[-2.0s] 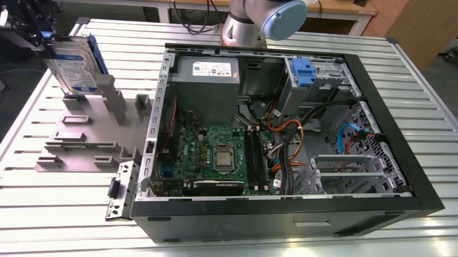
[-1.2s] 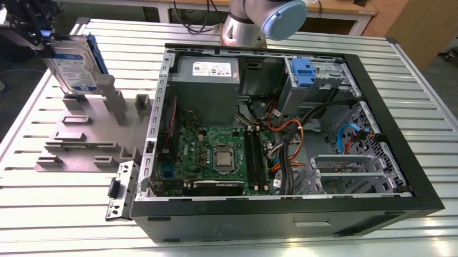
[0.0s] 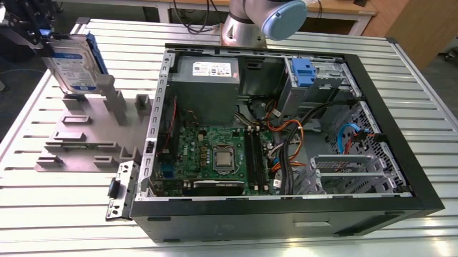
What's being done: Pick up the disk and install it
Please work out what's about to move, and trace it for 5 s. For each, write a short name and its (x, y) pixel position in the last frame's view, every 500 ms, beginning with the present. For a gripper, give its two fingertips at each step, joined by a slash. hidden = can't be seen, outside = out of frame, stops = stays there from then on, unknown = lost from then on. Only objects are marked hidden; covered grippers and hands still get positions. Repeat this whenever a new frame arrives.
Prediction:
hard disk in blue caddy: (76, 64) (76, 63) (75, 63) (75, 62) (74, 62) (74, 61) (74, 60) (73, 59) (73, 58) stops
gripper: (55, 48)/(49, 57) (54, 48)/(49, 57) (54, 47)/(48, 56) (53, 47)/(47, 55) (53, 46)/(47, 55) (52, 46)/(46, 54) (52, 45)/(46, 54) (52, 44)/(46, 53) (51, 42)/(44, 51) (50, 41)/(43, 49) (48, 38)/(42, 47)

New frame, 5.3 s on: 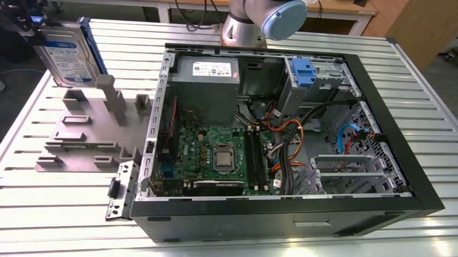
hard disk in blue caddy: (71, 54) (70, 53) (69, 51) (69, 50) (68, 48) (67, 47) (67, 46) (66, 44) (65, 44) stops
gripper: (47, 37)/(41, 46) (47, 36)/(40, 44) (46, 34)/(39, 43) (45, 33)/(38, 41) (44, 31)/(37, 40) (43, 30)/(36, 38) (42, 28)/(35, 37) (41, 27)/(35, 35) (40, 25)/(33, 34) stops

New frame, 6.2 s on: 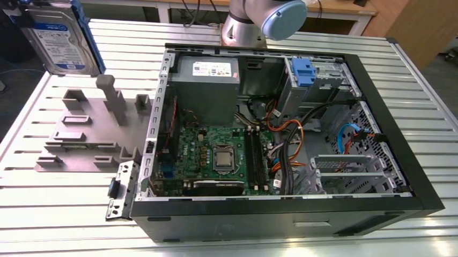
hard disk in blue caddy: (63, 39) (62, 37) (62, 36) (61, 35) (61, 34) (60, 33) (60, 32) (59, 31) stops
gripper: (37, 20)/(30, 28) (36, 18)/(29, 27) (35, 17)/(28, 25) (35, 15)/(27, 24) (34, 14)/(26, 22) (33, 13)/(26, 22) (33, 12)/(25, 21) (32, 11)/(24, 19) (31, 9)/(23, 17) stops

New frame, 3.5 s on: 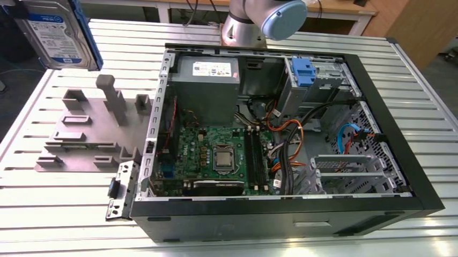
gripper: (32, 11)/(24, 19) (31, 9)/(23, 17) (30, 8)/(23, 17) (30, 7)/(22, 16) (29, 6)/(21, 14) (29, 6)/(21, 14) (28, 5)/(20, 13) stops

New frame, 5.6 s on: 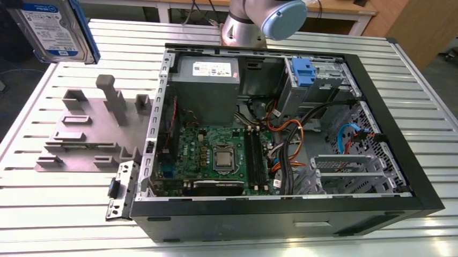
hard disk in blue caddy: (56, 23) (56, 22) (55, 22) (55, 21) (55, 20) (54, 19) (54, 18) (53, 17) (53, 15) stops
gripper: (26, 1)/(18, 9) outside/(17, 8) outside/(17, 7) outside/(16, 7) outside/(16, 6) outside/(16, 5) outside/(15, 4) outside/(14, 2) outside/(13, 1) stops

